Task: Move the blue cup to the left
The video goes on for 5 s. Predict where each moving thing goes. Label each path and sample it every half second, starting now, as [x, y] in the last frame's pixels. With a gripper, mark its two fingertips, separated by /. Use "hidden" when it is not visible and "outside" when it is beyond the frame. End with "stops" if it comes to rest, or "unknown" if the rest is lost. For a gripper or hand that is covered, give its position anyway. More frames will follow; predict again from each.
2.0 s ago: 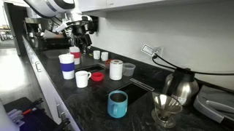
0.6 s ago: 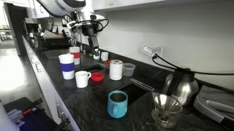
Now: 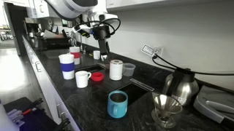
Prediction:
gripper: [107, 63]/[109, 61] [107, 63]/[109, 61] [113, 72]/[120, 68] [111, 83]/[125, 78] [111, 82]/[125, 78] [109, 90]/[127, 87] [109, 96]/[130, 95] [109, 96]/[129, 96] [102, 103]/[125, 104] [101, 110]/[123, 111] [108, 117]/[127, 118]

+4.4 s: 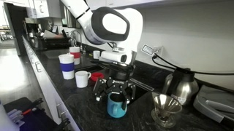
blue mug: [117, 104] [117, 104] [117, 104] [118, 103] [117, 96] [111, 80] [103, 65] [93, 58] [89, 56] [87, 52] [80, 44]
gripper: [100, 108]/[122, 109] [106, 116]/[127, 117] [114, 120]/[124, 121] [118, 120]/[122, 120] [122, 112]/[126, 112] [120, 90]/[124, 89] [111, 73]/[114, 72] [100, 65]/[102, 64] [100, 65]/[102, 64] [97, 57]/[99, 57] [90, 48]/[92, 48]

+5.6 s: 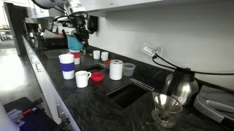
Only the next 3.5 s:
blue mug: [75, 43] [71, 42] [65, 43] [59, 44] [57, 46] [55, 49] [55, 55] [56, 60]
gripper: [86, 47]/[88, 46] [82, 46]/[83, 45] [72, 45]/[73, 45] [69, 49]/[70, 48] [69, 49]/[70, 48] [66, 53]/[67, 52] [66, 58]/[67, 57] [67, 62]/[68, 62]

